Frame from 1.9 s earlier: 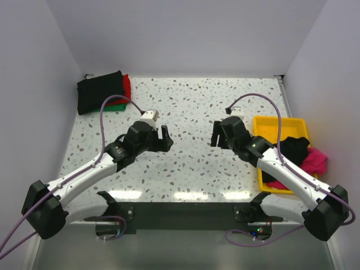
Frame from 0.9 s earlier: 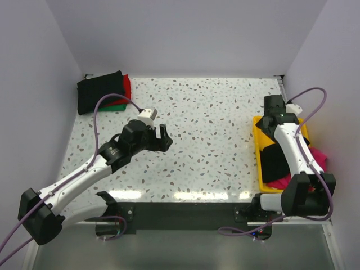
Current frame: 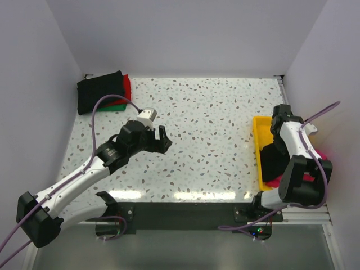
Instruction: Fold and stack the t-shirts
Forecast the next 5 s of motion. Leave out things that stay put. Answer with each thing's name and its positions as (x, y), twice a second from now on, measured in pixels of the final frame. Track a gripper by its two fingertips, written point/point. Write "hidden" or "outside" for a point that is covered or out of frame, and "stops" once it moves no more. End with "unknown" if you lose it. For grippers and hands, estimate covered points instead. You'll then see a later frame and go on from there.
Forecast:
black t-shirt: (283, 158) (280, 150) (268, 127) (230, 106) (180, 140) (175, 146) stops
robot's left gripper: (156, 139)/(171, 142) (156, 139)/(172, 143) (157, 138)/(172, 142) (154, 136)/(170, 139) (150, 135)/(166, 136) (133, 154)/(147, 148) (125, 163)/(136, 155) (118, 168)/(127, 161) (123, 168)/(127, 165) (125, 160)/(126, 159) (125, 158)/(126, 158)
robot's right gripper: (284, 151)/(286, 153) (285, 140)/(285, 140) (274, 110)/(274, 110) (232, 75)/(232, 75) (212, 105)/(223, 109) (218, 144)/(228, 147) (216, 145)/(225, 148) (215, 146)/(224, 149) stops

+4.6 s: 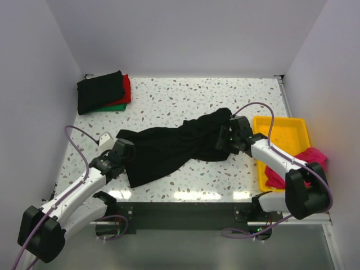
black t-shirt: (174, 145) (175, 145) (175, 145) (175, 143) (177, 131) (182, 116) (180, 119) (172, 76) (173, 68) (178, 117) (178, 120)
robot's left gripper: (125, 160)/(126, 159) (126, 157)/(126, 157) (126, 153)/(126, 152) (126, 150)/(126, 150) (111, 119)/(111, 119) (73, 93)/(73, 92) (96, 62)/(96, 61) (82, 3)/(83, 3) (81, 55)/(81, 55) (106, 143)/(108, 141) (100, 152)/(105, 143)
robot's right gripper: (215, 147)/(224, 150) (216, 147)/(226, 150) (221, 152)/(231, 155) (224, 151)/(224, 151) (240, 106)/(240, 106) (275, 87)/(275, 87) (259, 65)/(259, 65) (245, 12)/(245, 12) (247, 62)/(247, 62) (231, 130)/(241, 134) (226, 161)/(237, 165)

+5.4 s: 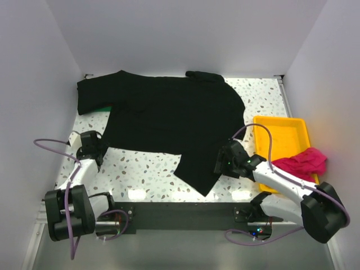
black t-shirt: (178, 120) (178, 121) (180, 122) (182, 123) (182, 124) (183, 124) (183, 124) (184, 125) (184, 127) (184, 131) (184, 132)
robot's left gripper: (99, 154)/(104, 144) (98, 153)/(103, 143) (98, 153)/(103, 144) (100, 147)/(103, 141) (104, 145)/(104, 145) (101, 150)/(107, 142) (101, 152)/(106, 146) (105, 146)/(105, 146) (100, 146)/(100, 146) (96, 155)/(96, 155) (99, 153)/(99, 153)
robot's right gripper: (214, 171)/(225, 174) (214, 171)/(214, 171) (223, 171)/(223, 171) (225, 172)/(225, 172) (226, 169)/(226, 169) (227, 169)/(227, 169) (227, 169)/(228, 169) (228, 169)/(228, 169) (231, 169)/(231, 169) (233, 173)/(233, 173) (237, 169)/(237, 169)

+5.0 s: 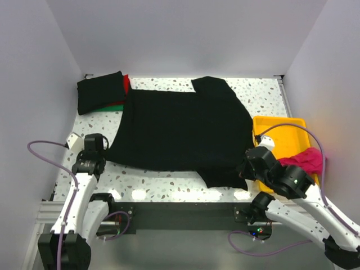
black t-shirt: (184, 132) (184, 125) (185, 121) (186, 120) (185, 121) (183, 123) (180, 128) (183, 129) stops
robot's left gripper: (99, 153)/(99, 153) (106, 143)/(106, 143) (109, 126)/(109, 126) (112, 123)/(112, 123) (107, 134)/(107, 134) (92, 146)/(92, 146) (82, 146)/(82, 146) (94, 139)/(94, 139) (105, 133)/(105, 133) (106, 127)/(106, 127) (95, 121)/(95, 121)
robot's right gripper: (237, 167)/(237, 167) (231, 143)/(231, 143) (232, 127)/(232, 127) (232, 125)/(232, 125) (234, 133)/(234, 133) (240, 148)/(240, 148) (245, 154)/(245, 154) (241, 149)/(241, 149) (239, 140)/(239, 140) (243, 143)/(243, 143) (243, 151)/(243, 151)

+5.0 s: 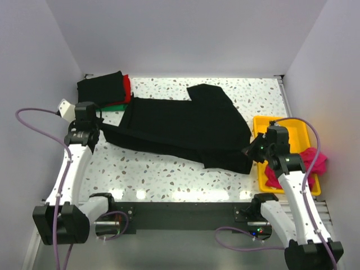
robot's left gripper: (95, 121)/(95, 121) (94, 128)/(94, 128) (102, 124)/(102, 124) (88, 118)/(88, 118) (82, 123)/(82, 123) (105, 125)/(105, 125) (107, 120)/(107, 120) (108, 121)/(109, 121) (102, 138)/(108, 130) (112, 149)/(119, 141) (115, 149)/(120, 141)
robot's right gripper: (243, 151)/(243, 151) (243, 162)/(243, 162) (242, 160)/(242, 160) (244, 163)/(244, 163) (244, 168)/(244, 168) (240, 165)/(240, 165) (238, 158)/(238, 158) (238, 154)/(238, 154) (233, 145)/(244, 154) (220, 163)/(232, 169) (227, 170)/(238, 178)

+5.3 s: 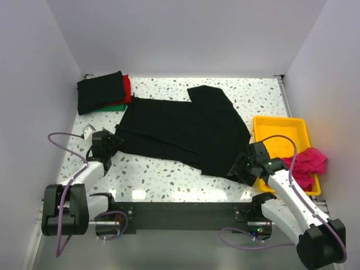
black t-shirt: (184, 133) (184, 133) (184, 131) (183, 129) (183, 129) (183, 129) (183, 129) (181, 132) (179, 140) (178, 147) (178, 147)
robot's left gripper: (114, 147)/(120, 138) (115, 146)/(121, 139) (117, 140)/(117, 139) (112, 139)/(116, 134) (111, 147)/(117, 140) (112, 142)/(114, 140) (111, 141)/(111, 141) (101, 144)/(101, 144) (97, 152)/(97, 152) (103, 154)/(109, 147) (121, 149)/(129, 144)
robot's right gripper: (228, 174)/(238, 181) (227, 178)/(237, 185) (235, 168)/(237, 169) (236, 164)/(236, 164) (236, 163)/(236, 163) (235, 159)/(235, 159) (238, 158)/(238, 158) (239, 163)/(239, 163) (237, 177)/(237, 177) (231, 169)/(243, 175) (230, 172)/(241, 176)

